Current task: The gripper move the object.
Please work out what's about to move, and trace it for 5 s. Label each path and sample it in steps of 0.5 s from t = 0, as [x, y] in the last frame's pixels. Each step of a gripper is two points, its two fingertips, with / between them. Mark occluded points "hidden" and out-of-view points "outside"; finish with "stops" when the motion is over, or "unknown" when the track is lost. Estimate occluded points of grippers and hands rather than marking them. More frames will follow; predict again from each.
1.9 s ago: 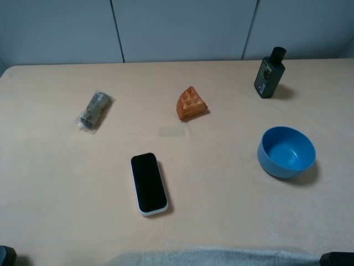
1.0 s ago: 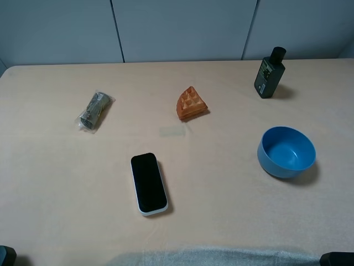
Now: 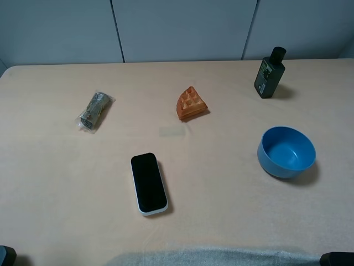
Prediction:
black robot gripper: outside outside outside outside [0, 67]/[32, 81] [25, 75]/[58, 89] [53, 85]/[86, 99] [73, 94]/[107, 108] [80, 102]/[111, 116] [82, 105]/[110, 118] [89, 108]/[104, 117]

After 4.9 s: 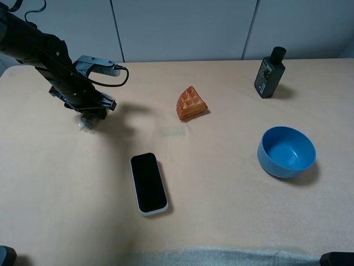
grey cable in clear plastic bag: [96, 111] [95, 110] [94, 109] [90, 103] [81, 96] [81, 92] [88, 91] [116, 89] [148, 84] [174, 98] [203, 114]
black robot gripper: [89, 109]/[104, 117] [88, 108]/[102, 115] [87, 107]/[100, 114] [83, 101]/[96, 110] [75, 93]/[88, 102] [75, 90]/[89, 99] [82, 89]/[97, 98] [110, 85]/[124, 94] [141, 81]/[155, 89] [167, 94]/[181, 103] [196, 110]/[211, 118]

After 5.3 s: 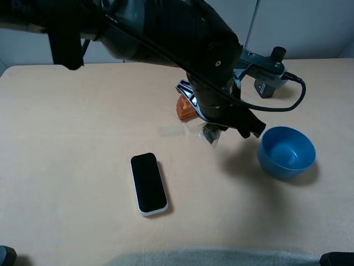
grey cable in clear plastic bag: [222, 122] [236, 140] [240, 146] [243, 149] [242, 152] stops
black robot gripper: [215, 119]/[229, 126] [229, 137]/[243, 144] [232, 142]/[246, 150] [236, 146]/[250, 153] [230, 144]/[254, 154] [224, 142]/[262, 157] [219, 141]/[261, 158] [213, 134]/[258, 152] [193, 108]/[240, 127] [148, 63]/[199, 88] [97, 20]/[154, 53]

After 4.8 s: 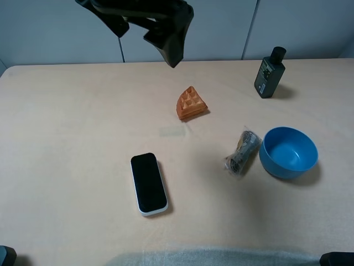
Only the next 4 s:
black robot gripper: [120, 37]/[174, 66] [71, 1]/[132, 39] [0, 14]/[67, 58] outside outside outside outside outside outside

